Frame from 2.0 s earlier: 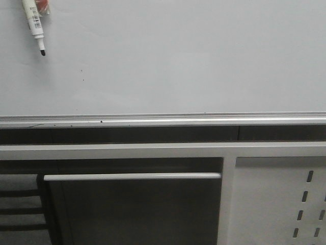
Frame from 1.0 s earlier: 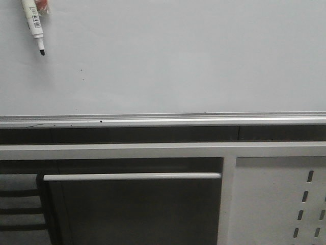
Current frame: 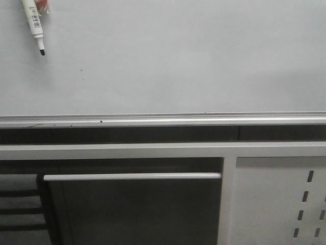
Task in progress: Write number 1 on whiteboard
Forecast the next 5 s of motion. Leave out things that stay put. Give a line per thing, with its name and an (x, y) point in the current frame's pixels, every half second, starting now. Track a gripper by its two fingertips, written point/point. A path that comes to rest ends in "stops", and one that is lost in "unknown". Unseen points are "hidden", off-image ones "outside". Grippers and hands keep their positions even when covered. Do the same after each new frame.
white marker with red magnet: (36, 18) (36, 18) (36, 18) (36, 18) (36, 18) (36, 18) (36, 18) (36, 18) (36, 18) (39, 20) (85, 33)
black gripper: outside outside outside outside outside outside outside (39, 0)/(36, 0) (43, 2)/(39, 0) (46, 3)/(42, 2) (97, 20)/(92, 17)

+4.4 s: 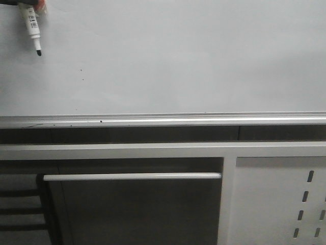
white marker with red magnet: (33, 18) (64, 28) (168, 53) (173, 57) (178, 60) (181, 63) hidden hidden hidden (191, 14) (183, 34)
black gripper: (38, 1)/(35, 0) (75, 12)/(71, 10) (184, 50)/(177, 46) (195, 52)/(187, 48) (205, 54)/(197, 50) (214, 55)/(205, 52) outside outside outside outside (224, 1)/(217, 1)

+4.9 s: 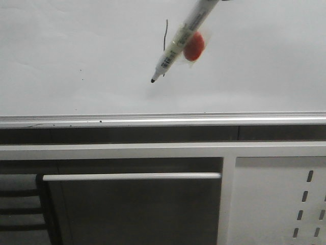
white marker with red magnet: (187, 35) (165, 31) (143, 27) (133, 26) (124, 25) (120, 26) (58, 16) (26, 13) (36, 17) (34, 16) (33, 15)
black gripper: (232, 0)/(225, 0) (192, 6)/(185, 4) (151, 11)/(146, 7) (148, 10)/(143, 6) (146, 9)/(140, 5) (143, 5)/(137, 2) outside outside (50, 0)/(45, 0) (46, 0)/(42, 0) (43, 0)/(39, 0)

